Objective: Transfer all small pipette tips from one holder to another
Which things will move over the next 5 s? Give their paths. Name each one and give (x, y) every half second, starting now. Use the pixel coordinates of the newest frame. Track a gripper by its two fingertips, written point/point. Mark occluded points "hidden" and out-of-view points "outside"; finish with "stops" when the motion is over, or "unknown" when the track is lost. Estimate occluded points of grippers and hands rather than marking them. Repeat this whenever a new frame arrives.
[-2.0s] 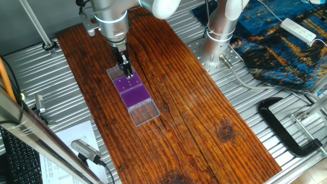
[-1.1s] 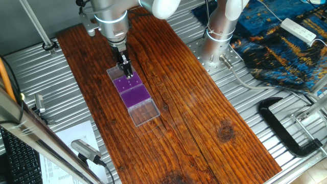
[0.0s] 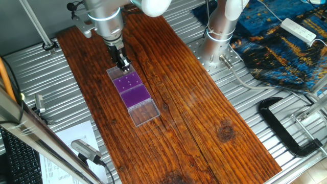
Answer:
gripper: (126, 74)/(121, 69) (123, 71)/(123, 71) (123, 73)/(123, 73) (126, 76)/(126, 76) (128, 77)/(128, 77) (132, 76)/(132, 76) (132, 76)/(132, 76) (134, 76)/(134, 76) (135, 79)/(135, 79) (136, 81)/(136, 81) (136, 81)/(136, 81)

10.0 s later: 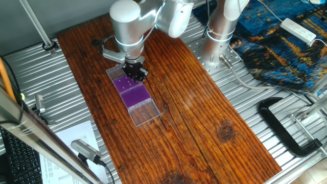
small pipette tip: (137, 81) (136, 82) (136, 81) (136, 79) (136, 77) (140, 85) (141, 86) (141, 87) (142, 87) (143, 92) (145, 93)
gripper: (139, 83)/(135, 81) (137, 82)/(136, 82) (137, 81)/(136, 81) (136, 79)/(136, 79) (137, 77)/(137, 77) (141, 84)/(140, 84) (141, 85)/(141, 85) (141, 86)/(141, 85) (142, 87)/(142, 87) (143, 90)/(143, 90) (146, 92)/(146, 91)

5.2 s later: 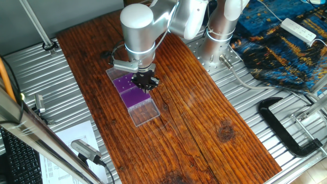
gripper: (146, 92)/(146, 92) (147, 92)/(146, 92) (147, 93)/(146, 93) (147, 93)/(147, 93) (147, 93)/(147, 92) (148, 93)/(147, 93) (149, 93)/(148, 93) (150, 93)/(147, 93) (147, 93)/(143, 93) (137, 92)/(133, 92) (135, 90)/(130, 90)

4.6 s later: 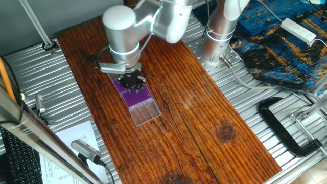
gripper: (136, 92)/(132, 91) (135, 90)/(131, 90) (133, 89)/(130, 88) (129, 84)/(129, 84) (127, 82)/(126, 82) stops

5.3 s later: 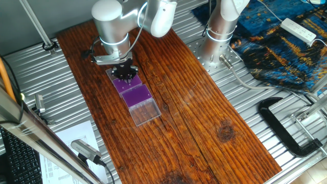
small pipette tip: (128, 82) (128, 82) (127, 80) (127, 80) (131, 87) (134, 91) (137, 94) (139, 96) stops
gripper: (128, 82)/(127, 82) (128, 80)/(127, 80) (127, 79)/(127, 79) (127, 79)/(127, 79) (132, 87)/(132, 87) (136, 92)/(136, 92) (137, 94)/(137, 94) (139, 96)/(138, 96) stops

